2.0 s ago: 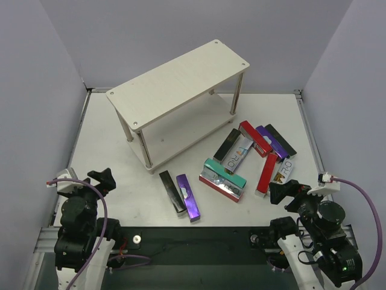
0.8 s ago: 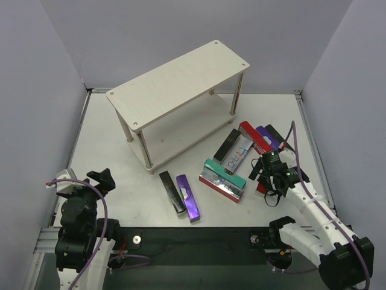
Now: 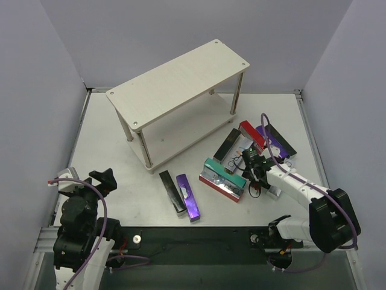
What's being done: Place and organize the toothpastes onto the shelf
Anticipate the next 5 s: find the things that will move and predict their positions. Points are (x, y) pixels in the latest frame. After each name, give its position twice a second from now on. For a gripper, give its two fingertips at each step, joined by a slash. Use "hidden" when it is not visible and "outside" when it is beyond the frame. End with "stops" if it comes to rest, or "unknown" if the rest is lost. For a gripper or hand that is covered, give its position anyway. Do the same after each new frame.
red toothpaste box: (260, 172) hidden (264, 161) (232, 135) (224, 117) (216, 116) stops
robot's right gripper: (250, 178)/(262, 183) (251, 183)/(260, 188) (254, 176)/(262, 178) (233, 152)/(241, 149) (225, 133)/(232, 130) (217, 124)/(224, 120) (218, 122)/(231, 119) (227, 123)/(238, 132) (226, 121)/(230, 133) (225, 119)/(228, 131) (224, 120)/(225, 129)

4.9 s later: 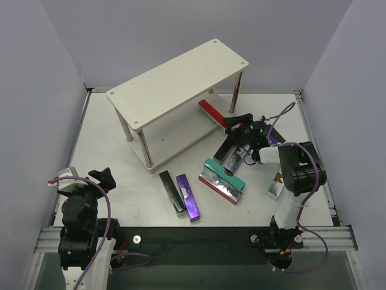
red toothpaste box: (214, 116) (212, 113) (217, 108) stops
robot's right gripper: (224, 119)/(226, 129) (224, 118)/(225, 125) (229, 113)/(230, 119) (228, 109)/(229, 116) (227, 108)/(229, 120) (230, 117)/(233, 127) (230, 115)/(232, 121) (228, 112)/(229, 117) (227, 111)/(229, 116) (223, 113)/(227, 117) (202, 114)/(206, 117)

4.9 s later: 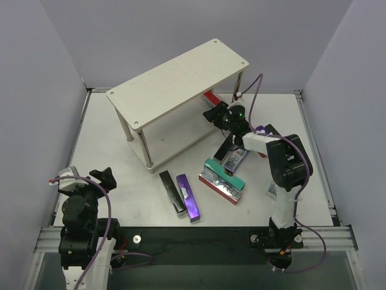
robot's left gripper: (88, 177)/(109, 168) (87, 178)/(107, 168) (87, 178)/(107, 168) (87, 178)/(108, 168) (87, 177)/(108, 168) (87, 177)/(108, 168) (87, 177)/(108, 168) (88, 177)/(109, 168) (96, 175)/(117, 169) (106, 170)/(128, 169) (130, 160)/(148, 173)
robot's right gripper: (203, 114)/(208, 116) (199, 112)/(205, 115) (202, 106)/(210, 110) (200, 103)/(209, 108) (198, 101)/(208, 106) (197, 99)/(209, 105) (197, 109)/(210, 113) (215, 117)/(230, 122) (242, 151)/(259, 158) (227, 184)/(245, 188) (233, 178)/(252, 181)

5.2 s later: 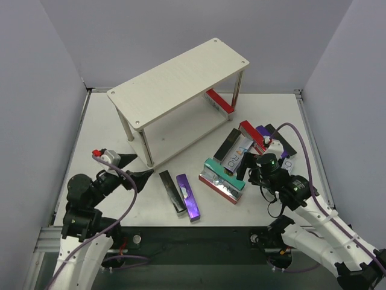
red and silver toothpaste box: (220, 186) (220, 186) (220, 186) (221, 185) (221, 185) (220, 180) (219, 172) (217, 156) (218, 151) (218, 149) (218, 148)
robot's left gripper: (137, 155)/(154, 170) (201, 153)/(208, 177) (220, 173)/(217, 194) (222, 176)/(217, 194) (221, 176)/(216, 194) (217, 181)/(216, 194) (216, 167)/(222, 178) (212, 157)/(223, 158) (216, 155)/(226, 153) stops
robot's right gripper: (237, 171)/(257, 175) (249, 167)/(269, 172) (254, 171)/(273, 177) (254, 172)/(274, 178) (254, 172)/(274, 178) (254, 172)/(273, 178) (253, 170)/(272, 175) (231, 171)/(247, 173) (216, 168)/(231, 167) (211, 171)/(224, 170) (212, 170)/(219, 169)

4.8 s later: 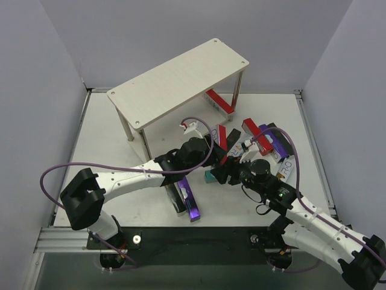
red and silver toothpaste box: (218, 148) (217, 147) (215, 141) (209, 138) (206, 138) (206, 139) (207, 140) (209, 143) (210, 143) stops
robot's left gripper: (216, 154)/(226, 151) (208, 153)/(219, 149) (199, 145)/(205, 145) (208, 140)/(212, 140) (215, 138)/(216, 138) (218, 139)/(219, 139) (214, 141)/(217, 138) (215, 144)/(220, 141) (215, 145)/(220, 142) (216, 147)/(221, 143) (218, 146)/(223, 141)
robot's right gripper: (212, 171)/(221, 169) (213, 171)/(219, 170) (216, 161)/(220, 162) (209, 159)/(211, 159) (209, 159)/(210, 160) (211, 164)/(215, 164) (217, 170)/(232, 160) (206, 171)/(224, 157) (207, 165)/(221, 157) (210, 167)/(220, 161) (212, 165)/(222, 160)

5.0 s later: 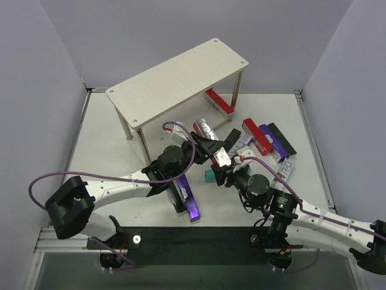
red and silver toothpaste box: (212, 144) (217, 144) (227, 135) (217, 129) (206, 123) (204, 120) (204, 117) (205, 122) (205, 117) (204, 113) (205, 117)
robot's left gripper: (218, 146)/(223, 141) (213, 145)/(222, 138) (183, 149)/(197, 147) (149, 159)/(168, 168) (140, 159)/(160, 170) (120, 153)/(144, 159) stops
robot's right gripper: (212, 165)/(222, 160) (217, 165)/(226, 161) (224, 154)/(232, 153) (212, 133)/(218, 136) (202, 128)/(206, 133) (200, 125)/(203, 130) (201, 127)/(205, 131) (208, 136)/(215, 131) (213, 130)/(216, 124) (214, 126)/(216, 117) (214, 127)/(217, 113)

